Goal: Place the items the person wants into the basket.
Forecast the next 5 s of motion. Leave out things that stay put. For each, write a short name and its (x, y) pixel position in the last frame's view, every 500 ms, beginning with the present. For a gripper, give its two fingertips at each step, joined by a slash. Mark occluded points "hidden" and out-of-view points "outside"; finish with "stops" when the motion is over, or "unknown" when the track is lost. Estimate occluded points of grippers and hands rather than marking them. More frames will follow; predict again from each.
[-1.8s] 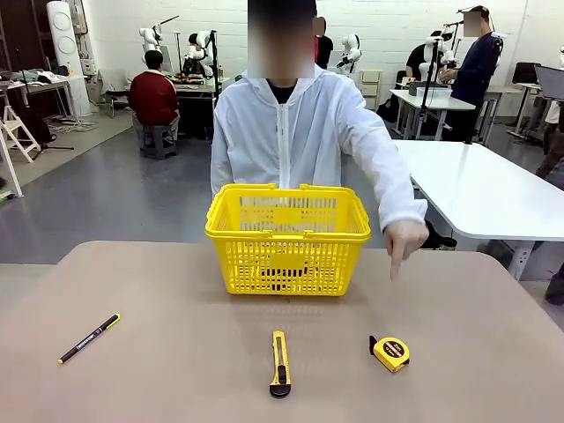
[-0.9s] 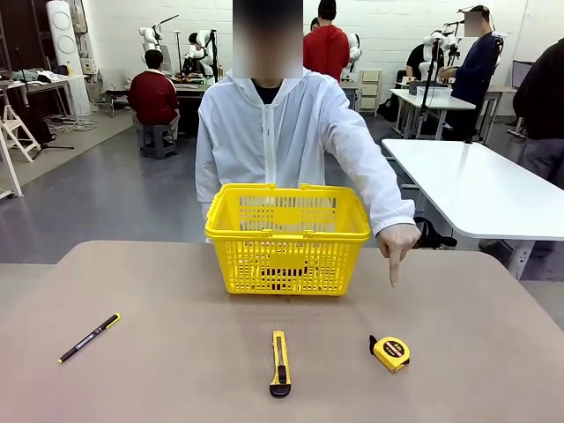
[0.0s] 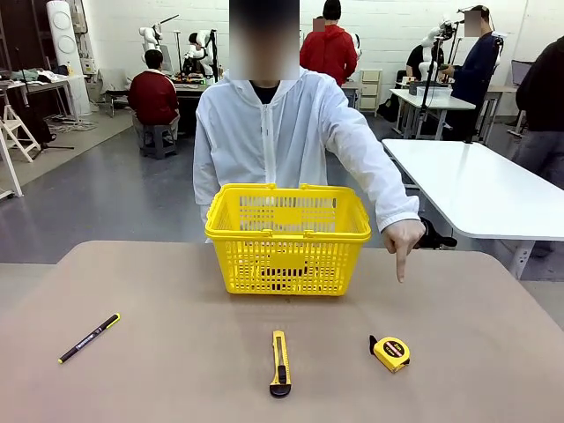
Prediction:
yellow tape measure: (391, 353) (391, 353) (391, 353) (391, 353) (391, 353) (391, 353) (391, 353) (391, 353) (391, 353) (393, 354) (408, 318)
robot's right gripper: outside (482, 209)/(441, 214) (440, 241)/(395, 245) (438, 238)/(393, 242) (436, 265)/(392, 270) (418, 311)/(378, 321) (411, 325)/(373, 338) (413, 335)/(377, 348) (404, 348)/(379, 358) (397, 352)/(385, 356) (407, 336)/(382, 343)

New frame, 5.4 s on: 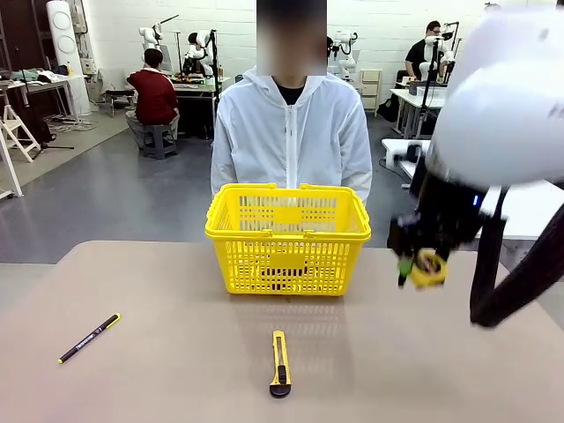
yellow tape measure: (426, 269) (371, 166) (308, 164) (286, 204) (284, 212) (284, 212) (286, 231) (288, 250) (286, 258) (285, 266) (285, 266)
robot's right gripper: (436, 267)/(403, 273) (373, 159)/(345, 165) (312, 162)/(291, 170) (294, 198)/(276, 207) (293, 206)/(275, 216) (291, 206)/(274, 216) (294, 217)/(281, 227) (296, 231)/(279, 243) (296, 225)/(276, 240) (305, 206)/(283, 220) (402, 192)/(369, 199)

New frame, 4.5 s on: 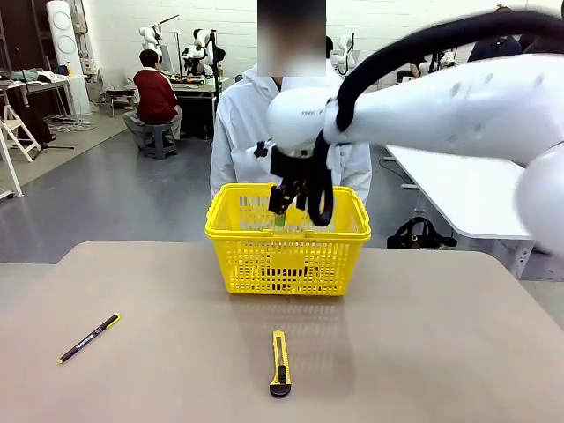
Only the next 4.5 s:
robot's right gripper: (305, 206)/(283, 220) (402, 192)/(369, 199) (480, 248)/(448, 256) (475, 245)/(443, 253) (489, 235)/(458, 242) outside outside outside stops

